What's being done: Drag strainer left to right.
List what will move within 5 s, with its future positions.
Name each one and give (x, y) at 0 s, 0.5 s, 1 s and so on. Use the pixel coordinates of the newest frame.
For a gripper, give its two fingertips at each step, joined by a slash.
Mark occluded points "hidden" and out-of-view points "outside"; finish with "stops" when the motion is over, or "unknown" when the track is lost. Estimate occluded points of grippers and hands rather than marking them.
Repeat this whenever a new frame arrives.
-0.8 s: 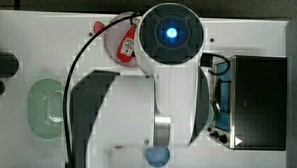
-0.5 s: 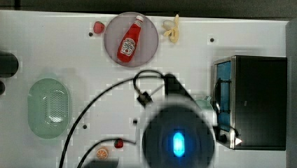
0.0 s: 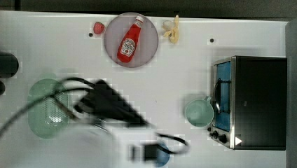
green oval strainer: (48, 108) (48, 108) (48, 108) (51, 107) (59, 105) (67, 103) (77, 102) (95, 102) (119, 97) (136, 98) (147, 99)
gripper: (131, 129)/(103, 102) (68, 126)/(51, 107) (49, 126)/(41, 104) (58, 122)/(56, 102) (73, 120)/(73, 101) (82, 114)/(83, 95) (94, 112)/(94, 94) (111, 113)/(112, 95) (134, 107)/(136, 89) (153, 110)/(153, 91) (162, 111)/(162, 93)

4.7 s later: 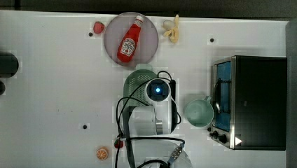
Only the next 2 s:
green oval strainer: (143, 99) (150, 100) (157, 101) (160, 101) (160, 101)
gripper: (157, 109)/(157, 90) (165, 110)/(166, 92) (169, 110)/(169, 92) (168, 109)/(161, 86) (168, 129)/(149, 98)

